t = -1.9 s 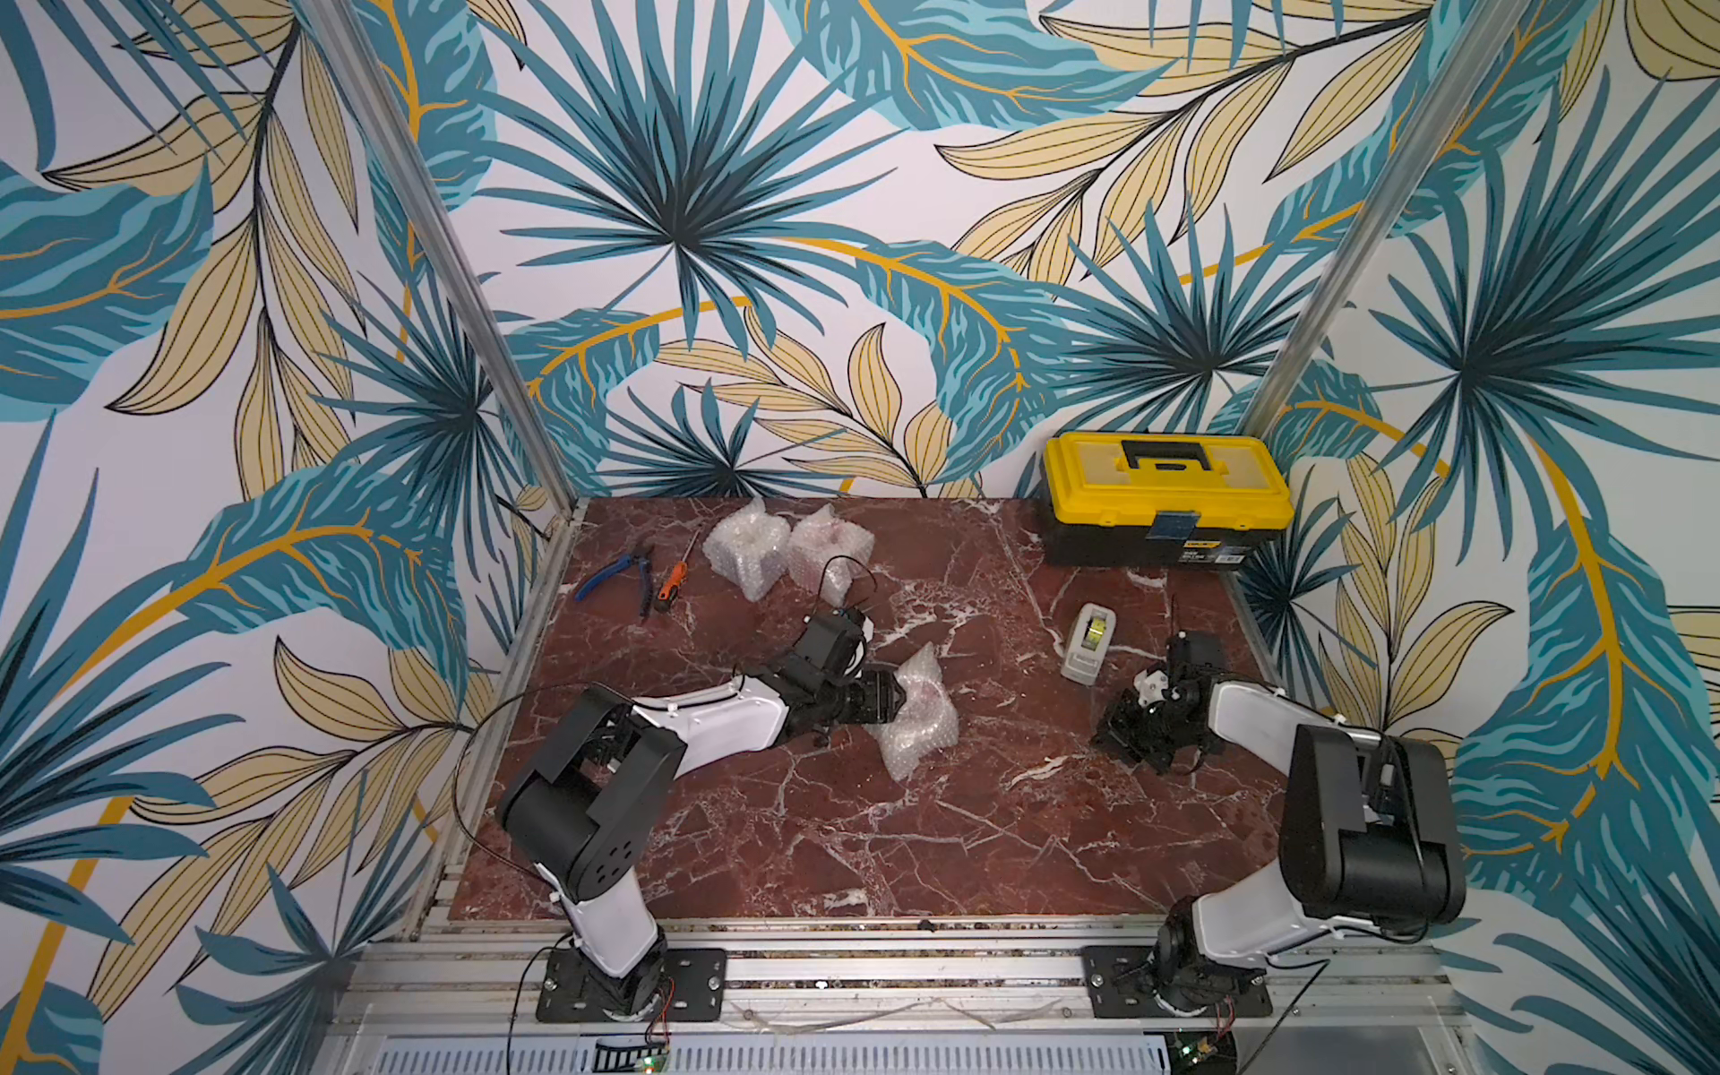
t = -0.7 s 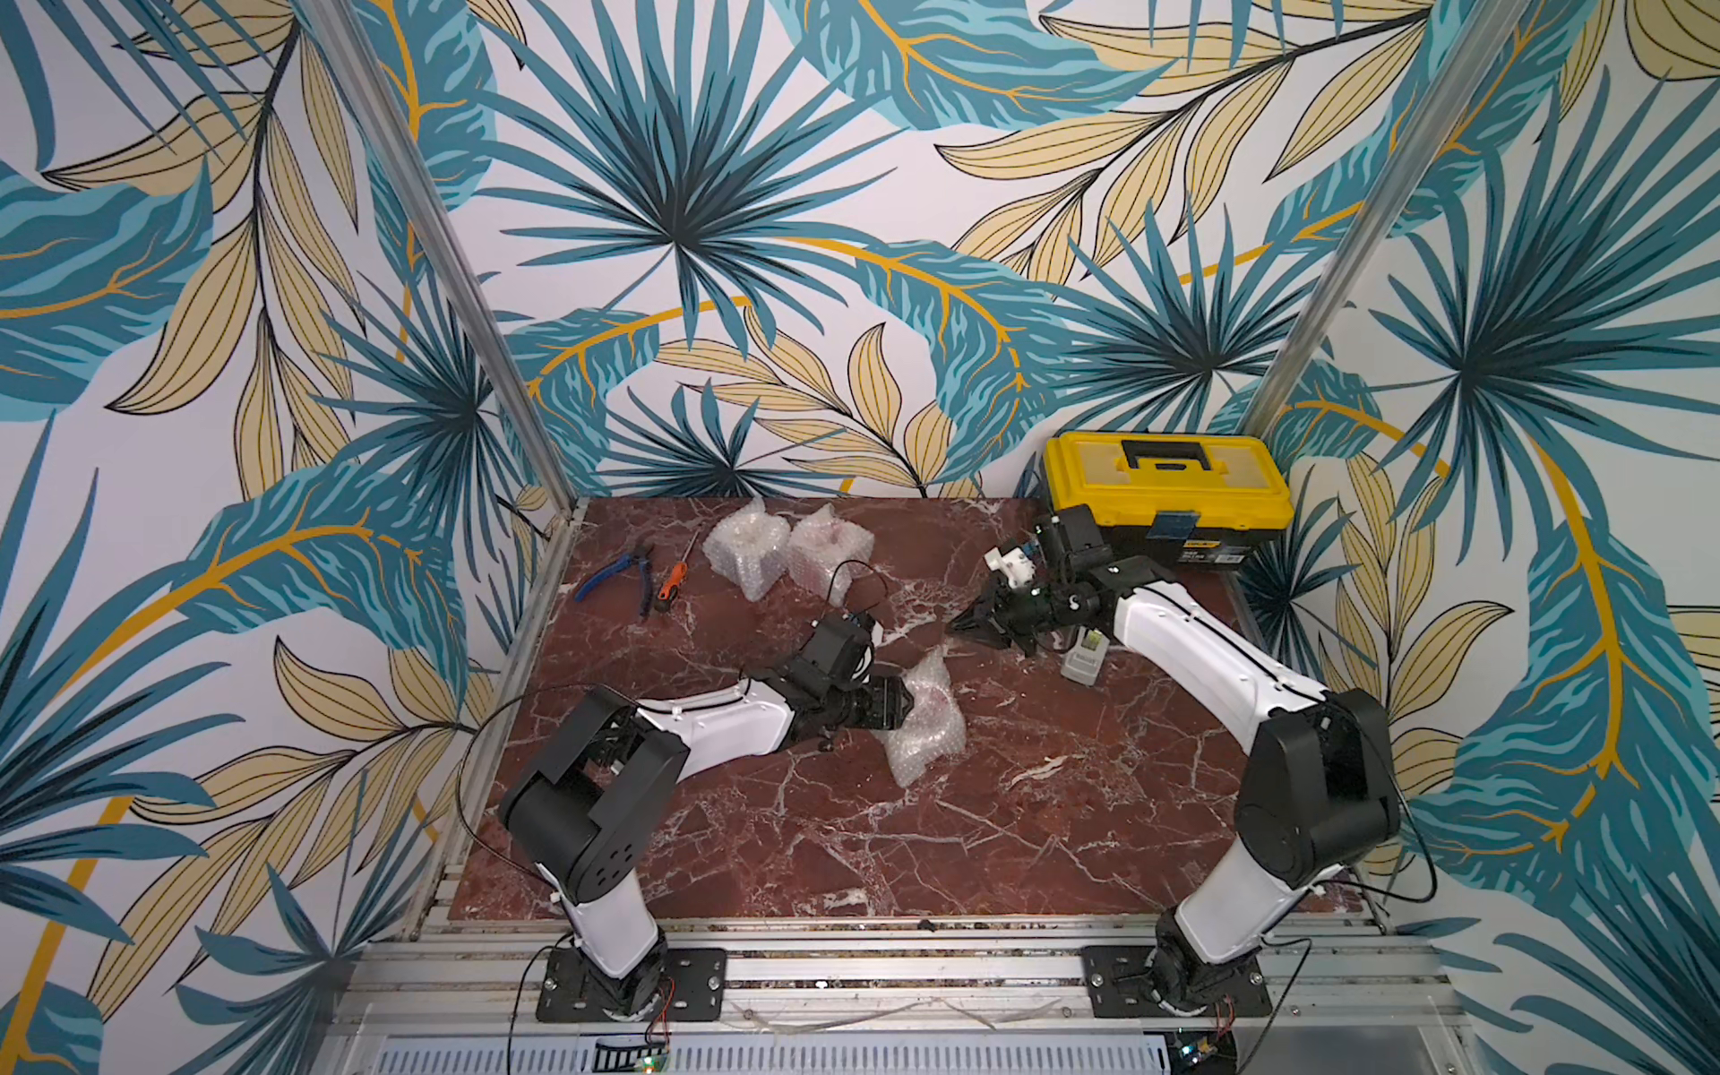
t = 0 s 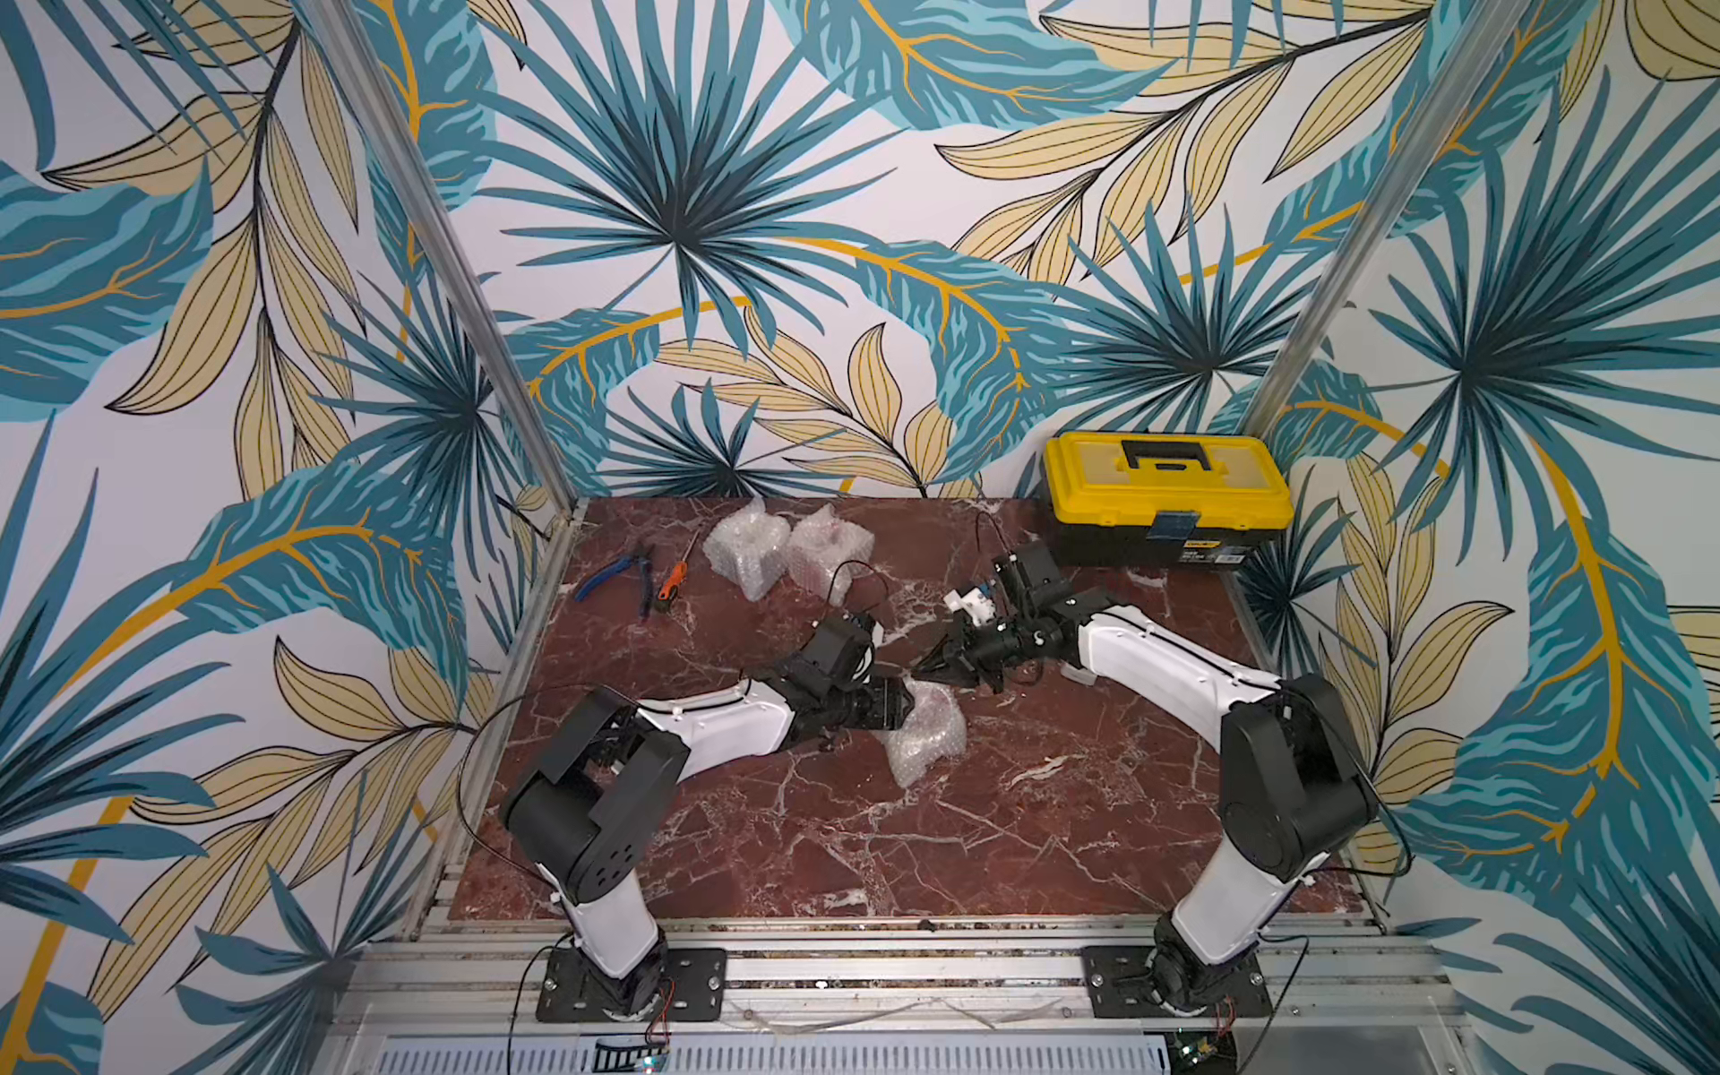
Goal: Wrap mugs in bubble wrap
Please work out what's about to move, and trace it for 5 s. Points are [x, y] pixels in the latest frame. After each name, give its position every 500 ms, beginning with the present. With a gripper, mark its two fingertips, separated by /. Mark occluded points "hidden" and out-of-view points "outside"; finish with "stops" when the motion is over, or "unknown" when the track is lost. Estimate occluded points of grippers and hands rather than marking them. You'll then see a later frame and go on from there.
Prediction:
robot's right gripper: [912, 673]/[913, 674] [918, 702]/[919, 703] [920, 728]/[921, 729] [921, 726]/[924, 726] [926, 718]/[941, 724] [921, 715]/[935, 725] [916, 719]/[929, 734] [912, 721]/[928, 740] [922, 763]/[942, 783] [927, 717]/[968, 749] [925, 717]/[962, 751]

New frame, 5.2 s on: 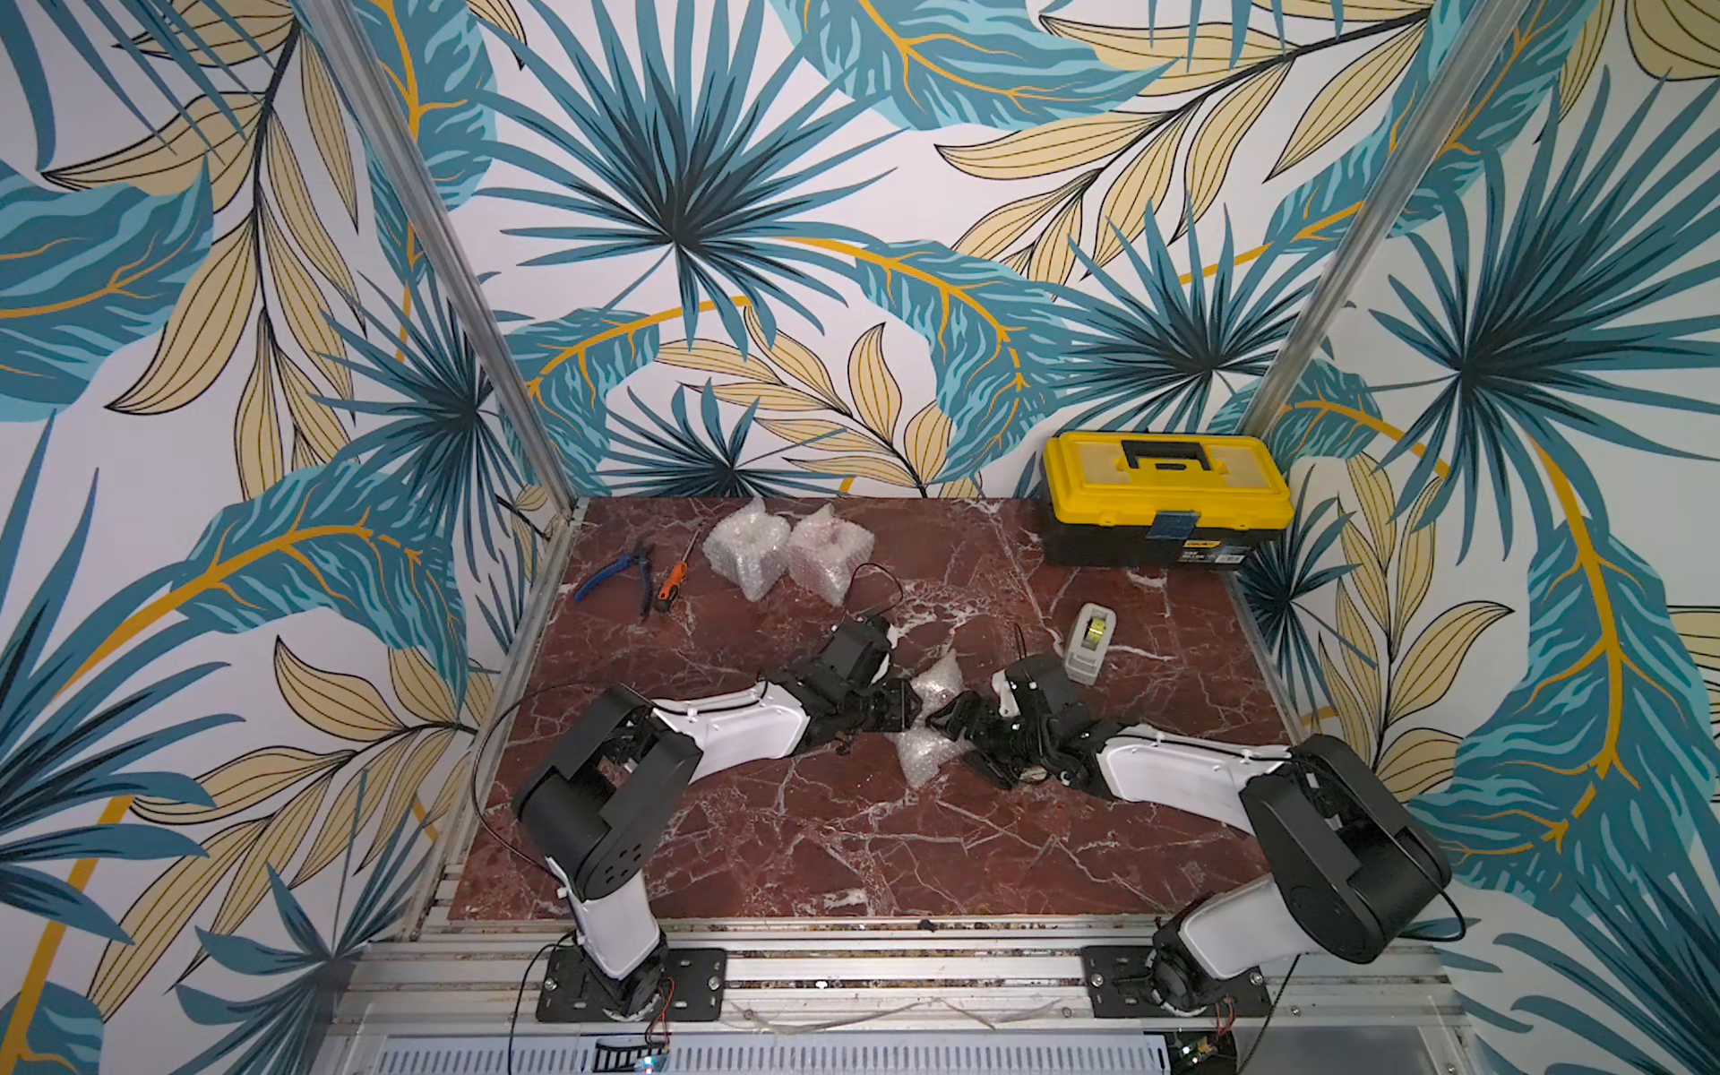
robot's right gripper: [928, 723]/[962, 759] [948, 683]/[993, 702] [933, 652]/[934, 652] [932, 664]/[940, 667] [950, 688]/[994, 710] [939, 725]/[978, 749] [951, 732]/[963, 740] [947, 721]/[981, 742] [945, 678]/[989, 697] [935, 675]/[975, 698] [942, 653]/[982, 676]

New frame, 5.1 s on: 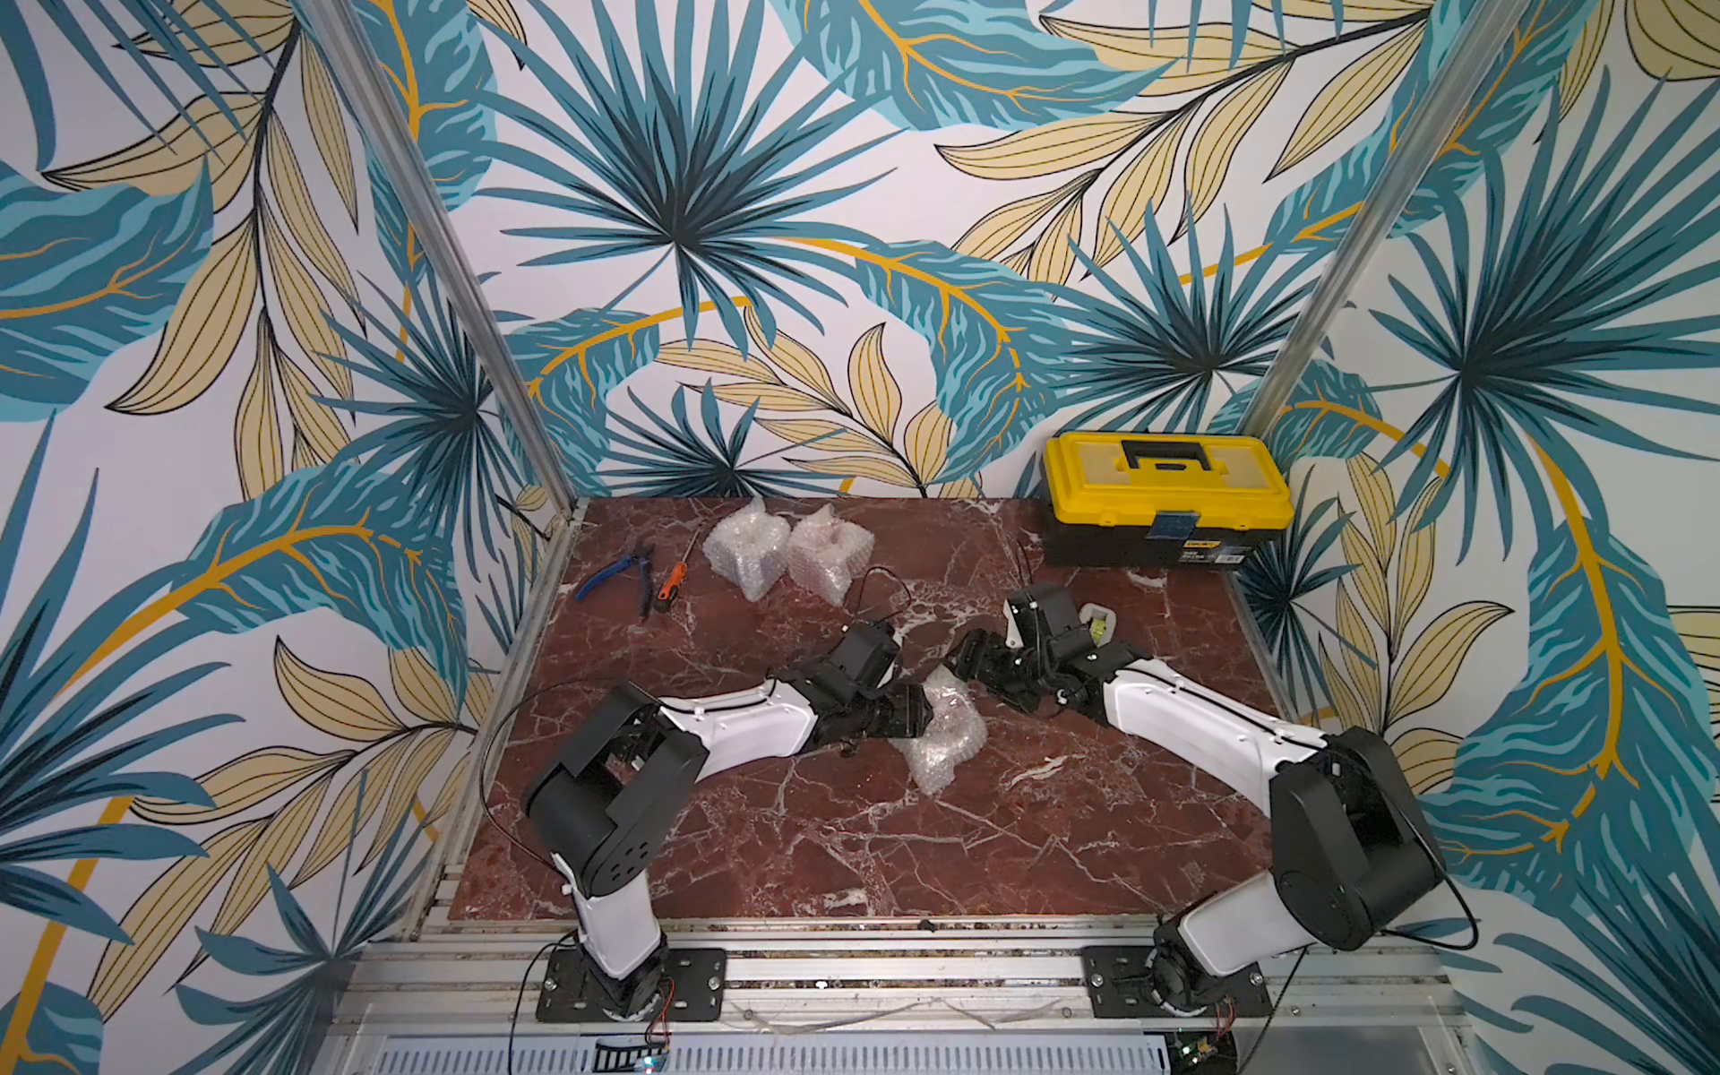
bubble-wrapped mug: [943, 728] [943, 726] [944, 725] [946, 713] [946, 688] [918, 607] [906, 567] stops
robot's left gripper: [894, 717]/[932, 716] [881, 702]/[940, 703] [889, 774]/[937, 784] [900, 758]/[927, 764] [901, 721]/[915, 723] [884, 636]/[895, 636] [872, 600]/[906, 599] [809, 611]/[879, 607] [613, 680]/[690, 665] [627, 674]/[698, 671] [644, 654]/[709, 654]
robot's right gripper: [946, 660]/[987, 682] [981, 668]/[1024, 686] [1013, 684]/[1060, 701] [1015, 692]/[1063, 708] [1025, 694]/[1072, 711] [1028, 697]/[1076, 714] [1029, 697]/[1077, 715] [1072, 646]/[1142, 670] [1097, 641]/[1167, 655] stops

